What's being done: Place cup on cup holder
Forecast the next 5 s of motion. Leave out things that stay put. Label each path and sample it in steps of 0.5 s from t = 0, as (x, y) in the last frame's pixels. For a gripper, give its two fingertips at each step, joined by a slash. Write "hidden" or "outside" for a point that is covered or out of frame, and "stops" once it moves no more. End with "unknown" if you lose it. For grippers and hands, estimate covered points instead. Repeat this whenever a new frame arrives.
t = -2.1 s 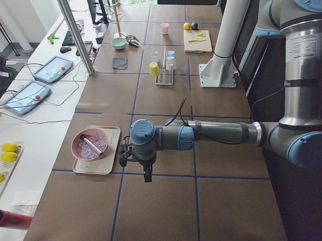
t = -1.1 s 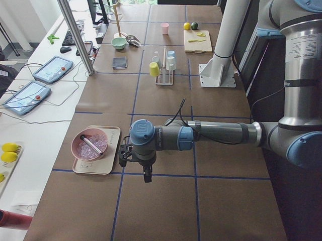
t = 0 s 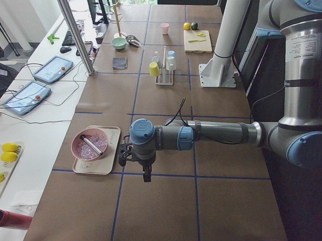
robot's left gripper: (148, 178)/(149, 160) (143, 167)/(143, 149) (142, 147)/(144, 131) (142, 129)/(147, 117) (146, 118)/(152, 107) (144, 117)/(151, 107) (142, 122)/(149, 111) (146, 126)/(151, 115) (146, 130)/(151, 119) (147, 132)/(152, 121) (151, 137)/(157, 126)
robot's right gripper: (160, 1)/outside (160, 1)/outside (160, 1)/outside (159, 5)/(158, 1) (156, 17)/(153, 12) (160, 26)/(156, 21) (164, 29)/(157, 25) (165, 30)/(158, 27) stops

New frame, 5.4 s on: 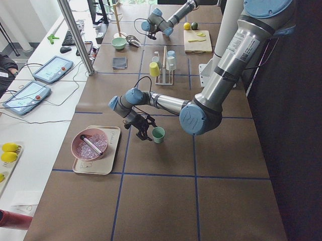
green cup: (158, 135) (158, 135) (158, 136) (158, 136) (158, 136) (157, 134) (155, 128) (149, 113) (141, 102) (135, 90) (138, 76)
robot's left gripper: (152, 141)/(158, 129) (154, 145)/(159, 133) (157, 146)/(161, 134) (158, 146)/(162, 134) (159, 146)/(163, 134) (160, 143)/(163, 134) (155, 135)/(159, 126) (147, 121)/(153, 113) (137, 110)/(144, 103) (128, 93)/(136, 88) (126, 76)/(136, 73)
robot's right gripper: (167, 31)/(159, 28) (168, 30)/(161, 27) (169, 30)/(162, 27) (169, 30)/(162, 27) (169, 30)/(162, 26) (170, 30)/(163, 27) (169, 30)/(164, 27) (168, 31)/(163, 28) (161, 35)/(156, 33) (149, 42)/(143, 39) (142, 38)/(136, 37)

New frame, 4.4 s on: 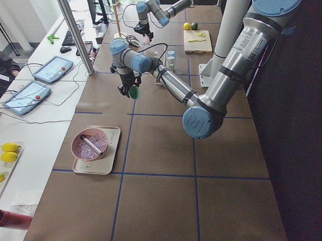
green cup: (134, 92) (138, 78) (141, 65) (149, 58) (160, 54) (170, 50) (169, 52) (168, 54) (168, 56) stops
pink cup: (146, 39) hidden hidden hidden hidden (154, 43) (155, 45) stops
robot's left gripper: (129, 97)/(138, 91) (126, 79)/(136, 75) (133, 63)/(143, 61) (153, 53)/(163, 53) (162, 47)/(172, 47) (167, 51)/(176, 50) (163, 57)/(171, 54) (164, 56)/(172, 53) (165, 58)/(173, 54) stops
robot's right gripper: (151, 42)/(146, 39) (142, 39)/(137, 37) (149, 43)/(142, 41) (160, 40)/(152, 39) (157, 42)/(149, 40) (159, 46)/(151, 44) (158, 49)/(151, 47) stops

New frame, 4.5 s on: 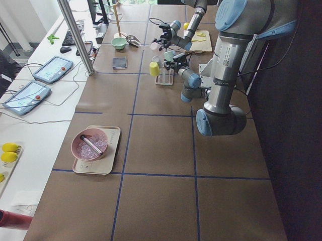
green cup: (169, 57) (169, 58) (169, 59) (169, 59) (170, 61) (170, 64) (170, 67) (170, 70) hidden hidden hidden
pink cup: (155, 47) (155, 47) (155, 48) (155, 49) (156, 55) (157, 55) (157, 55) (157, 55) hidden hidden hidden
robot's left gripper: (165, 60)/(173, 56) (165, 60)/(173, 57) (165, 61)/(173, 58) (165, 62)/(173, 59) (165, 64)/(173, 60) (165, 64)/(175, 59) (164, 60)/(175, 55) (158, 52)/(169, 47) (148, 52)/(160, 48) (138, 59)/(149, 54) (131, 78)/(141, 70)
robot's right gripper: (159, 50)/(152, 49) (159, 51)/(152, 49) (158, 52)/(152, 50) (160, 51)/(151, 49) (160, 50)/(151, 48) (160, 46)/(151, 45) (155, 44)/(146, 43) (149, 34)/(143, 32) (151, 19)/(149, 17) (159, 13)/(161, 10) (167, 4)/outside

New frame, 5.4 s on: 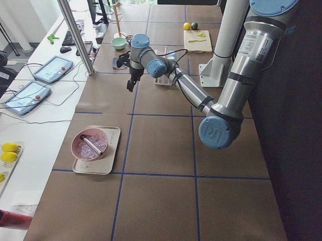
robot's left gripper: (131, 92)/(138, 82) (136, 121)/(141, 109) (140, 149)/(144, 134) (142, 173)/(146, 156) (145, 180)/(150, 162) (147, 179)/(151, 160) stops

